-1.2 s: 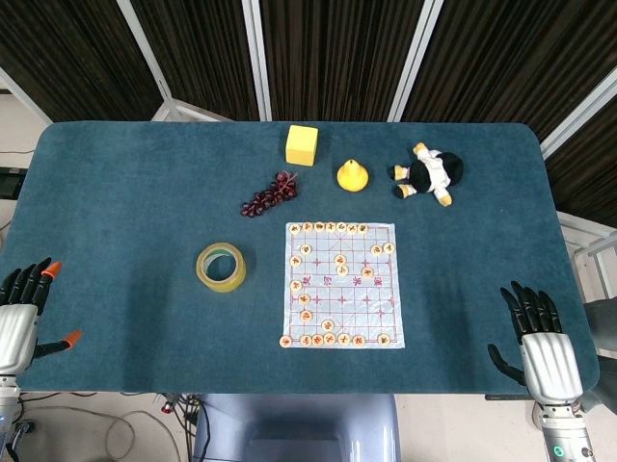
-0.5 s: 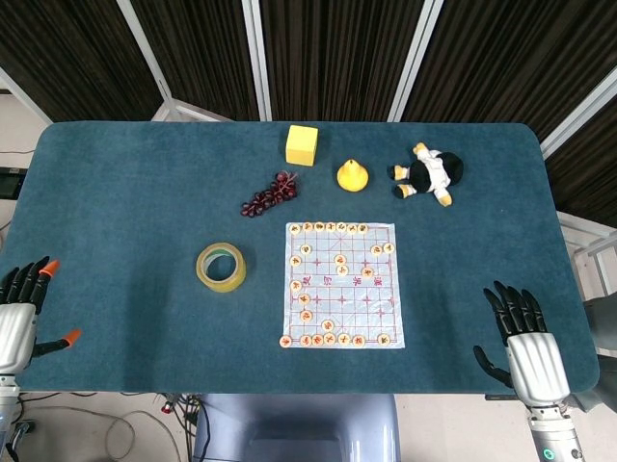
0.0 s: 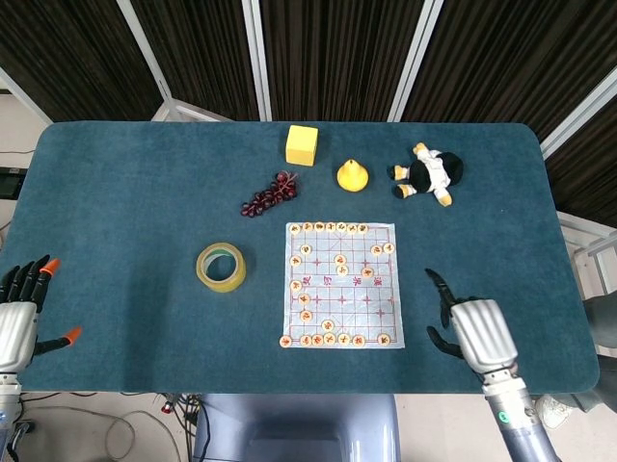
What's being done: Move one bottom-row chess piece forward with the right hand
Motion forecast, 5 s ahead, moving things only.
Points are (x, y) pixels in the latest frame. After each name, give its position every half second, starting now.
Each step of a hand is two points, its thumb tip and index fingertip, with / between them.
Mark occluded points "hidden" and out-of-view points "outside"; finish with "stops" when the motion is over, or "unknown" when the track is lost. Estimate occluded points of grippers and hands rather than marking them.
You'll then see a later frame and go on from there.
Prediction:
round wooden chess piece with red character: (359, 341) (359, 341) (359, 341) (359, 341) (359, 341) (359, 340) (358, 339) (356, 334) (349, 323) (336, 316) (330, 314)
right robot hand: (429, 327)/(426, 269) (378, 357)/(366, 317) (367, 359)/(361, 328) (362, 356)/(358, 332) (362, 352)/(358, 331) (360, 349)/(358, 332) (359, 347)/(358, 332) (358, 341)/(357, 327) (350, 331)/(350, 315) (338, 324)/(337, 309) (332, 321)/(331, 306)

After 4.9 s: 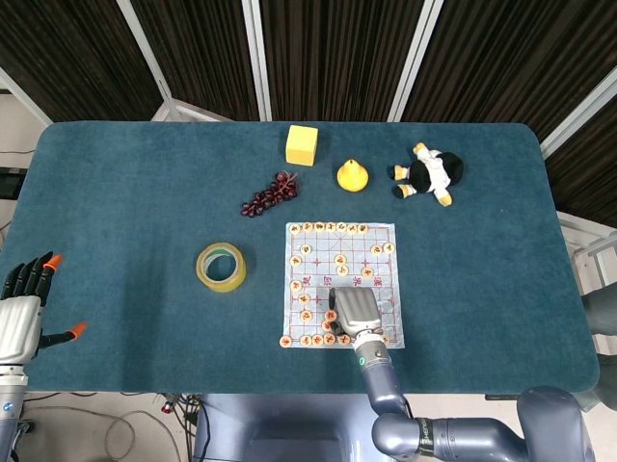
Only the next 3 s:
right robot hand: (333, 323)/(332, 308) (332, 319)/(331, 303) (333, 318)/(332, 302) (333, 319)/(332, 303) (333, 318)/(331, 300) (333, 315)/(329, 286) (378, 302)/(370, 247)

